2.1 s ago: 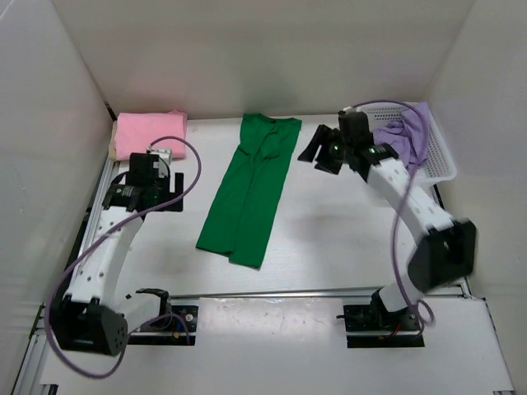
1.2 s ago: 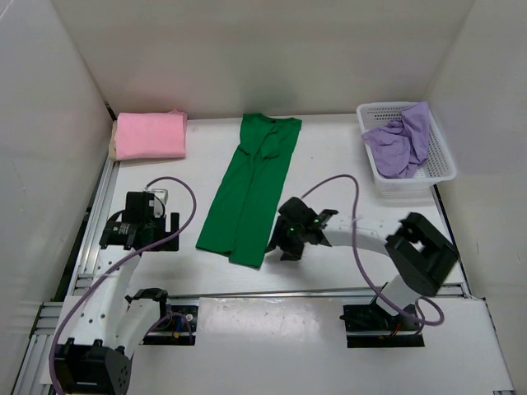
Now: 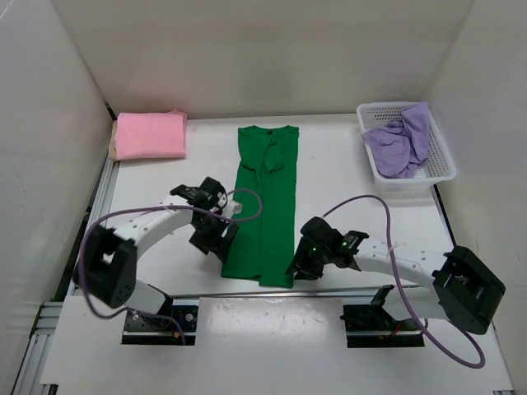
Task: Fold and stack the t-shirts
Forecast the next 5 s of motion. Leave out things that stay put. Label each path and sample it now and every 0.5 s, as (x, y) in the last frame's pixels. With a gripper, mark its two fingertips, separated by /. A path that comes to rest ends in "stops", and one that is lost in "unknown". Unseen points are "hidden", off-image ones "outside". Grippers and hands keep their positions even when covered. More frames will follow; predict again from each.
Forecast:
green t-shirt: (264, 207) (265, 206) (265, 204) (265, 192) (265, 179) (265, 175) (265, 175) (264, 174) (263, 172) (263, 172) (263, 178)
robot's left gripper: (209, 253)/(225, 261) (219, 265)/(232, 271) (233, 265)/(233, 265) (238, 202)/(238, 202) (236, 184)/(241, 184) (213, 167)/(226, 169) (254, 185)/(255, 185) (242, 162)/(252, 167) (215, 162)/(236, 168) (215, 202)/(233, 206) (226, 208)/(226, 208)
robot's right gripper: (286, 273)/(294, 277) (283, 281)/(291, 284) (285, 272)/(285, 272) (291, 201)/(291, 201) (289, 178)/(292, 179) (300, 174)/(309, 179) (288, 206)/(288, 206) (290, 215)/(290, 215) (285, 213)/(295, 218) (279, 219)/(285, 223) (284, 216)/(284, 216)

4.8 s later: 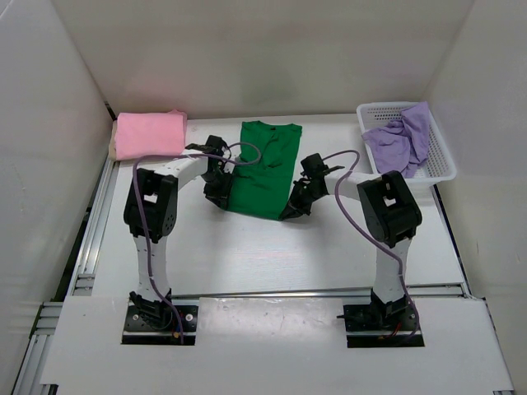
green t-shirt: (263, 172) (264, 187) (265, 215) (267, 227) (271, 221) (272, 219) (267, 216) (263, 212) (261, 210) (254, 207) (241, 197)
robot's left gripper: (223, 207)/(227, 208) (224, 220)/(224, 220) (216, 235)/(216, 235) (231, 202)/(231, 202) (237, 190)/(242, 192) (214, 167)/(231, 173) (244, 192)/(258, 199) (219, 186)/(240, 193) (219, 213)/(239, 214) (247, 217)/(247, 216) (215, 198)/(216, 197)
robot's right gripper: (280, 218)/(280, 218) (288, 224)/(288, 224) (298, 258)/(298, 258) (307, 229)/(307, 229) (311, 210)/(312, 211) (315, 191)/(317, 192) (300, 208)/(300, 208) (294, 196)/(300, 199) (288, 217)/(294, 220) (287, 217)/(290, 219) (303, 209)/(308, 212)

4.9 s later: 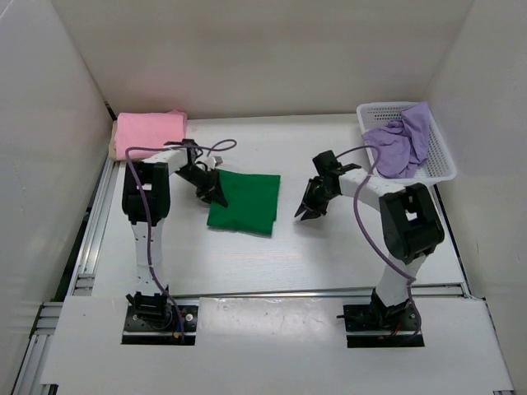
green t-shirt: (245, 202) (226, 173) (206, 150) (182, 137) (161, 129) (149, 136) (145, 138) stops
purple t-shirt: (400, 144) (400, 144) (400, 144) (400, 144) (400, 144) (400, 144) (400, 144) (398, 144) (402, 116) (383, 112) (319, 172)
robot's left gripper: (226, 207)/(227, 207) (193, 166)/(195, 166) (181, 138)/(182, 138) (148, 134)/(150, 134) (130, 126)/(131, 126) (103, 143)/(125, 138) (121, 124)/(148, 121) (140, 140)/(168, 138) (130, 159)/(159, 157) (127, 178)/(157, 175) (131, 186)/(161, 183)
robot's right gripper: (296, 215)/(300, 218) (311, 212)/(316, 214) (316, 215)/(321, 217) (320, 221)/(325, 223) (320, 220)/(326, 222) (319, 215)/(325, 217) (363, 134)/(379, 145) (380, 148)/(388, 162) (391, 139)/(391, 139) (394, 68)/(394, 68) (287, 145)/(305, 152)

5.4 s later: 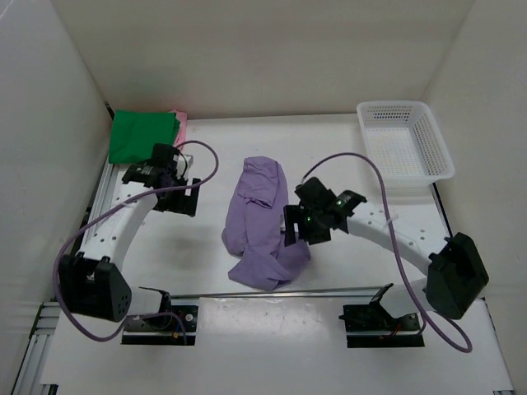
purple t-shirt: (263, 225) (258, 228) (268, 245) (324, 226) (328, 219) (329, 217) (324, 211) (238, 160) (229, 170) (262, 213) (256, 206)
robot's left gripper: (165, 210)/(192, 214) (169, 211)/(195, 216) (158, 210)/(185, 214) (157, 205)/(185, 208) (157, 211)/(184, 215) (159, 213)/(186, 216) (159, 215)/(186, 219) (153, 211)/(181, 213) (150, 206)/(178, 208) (187, 217)/(211, 224) (221, 190)/(242, 197)
robot's right gripper: (285, 244)/(307, 242) (263, 262)/(263, 262) (290, 175)/(290, 175) (299, 137)/(314, 141) (323, 206)/(334, 208) (332, 231)/(351, 240) (341, 229)/(341, 229) (234, 103)/(234, 103) (293, 214)/(294, 215) (301, 226)/(306, 228) (303, 212)/(303, 212)

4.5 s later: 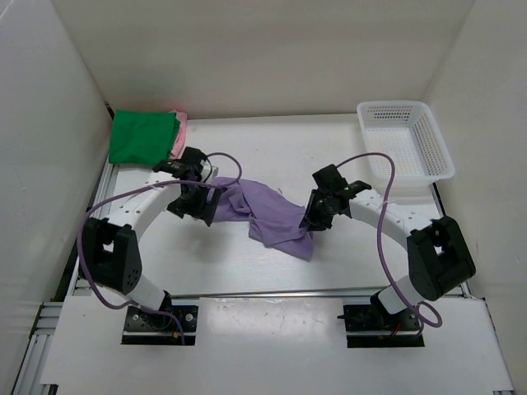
purple t-shirt: (262, 213) (256, 207) (261, 197) (254, 195) (244, 204) (251, 211) (251, 209) (252, 208) (260, 135) (267, 103) (265, 153)
robot's left gripper: (184, 217)/(208, 224) (219, 190)/(240, 198) (229, 199)/(229, 199) (159, 141)/(159, 141) (173, 125)/(195, 127) (197, 196)/(221, 209) (205, 240)/(223, 256) (218, 248)/(218, 248) (172, 98)/(172, 98) (143, 81)/(143, 81) (159, 232)/(159, 232)
robot's right gripper: (301, 226)/(306, 228) (304, 217)/(304, 217) (335, 173)/(335, 173) (399, 153)/(399, 153) (355, 191)/(355, 191) (348, 199)/(348, 199) (350, 211)/(350, 211) (354, 212)/(354, 212) (378, 88)/(378, 88) (400, 96)/(400, 96) (347, 252)/(347, 252)

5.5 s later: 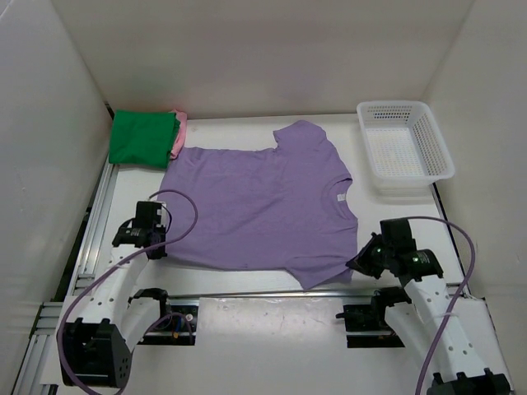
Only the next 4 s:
purple t-shirt: (263, 204) (262, 197) (261, 191) (260, 185) stops
robot's left gripper: (154, 254)/(154, 254) (159, 206)/(159, 206) (159, 201)/(159, 201) (146, 199)/(164, 199) (136, 225)/(161, 222) (159, 230)/(163, 229) (159, 229)/(159, 229) stops
robot's right gripper: (348, 264)/(348, 264) (345, 201)/(345, 201) (340, 178)/(340, 178) (335, 167)/(342, 170) (340, 204)/(355, 210) (346, 221)/(346, 222) (352, 195)/(352, 195) (350, 210)/(362, 215) (338, 226)/(353, 234)

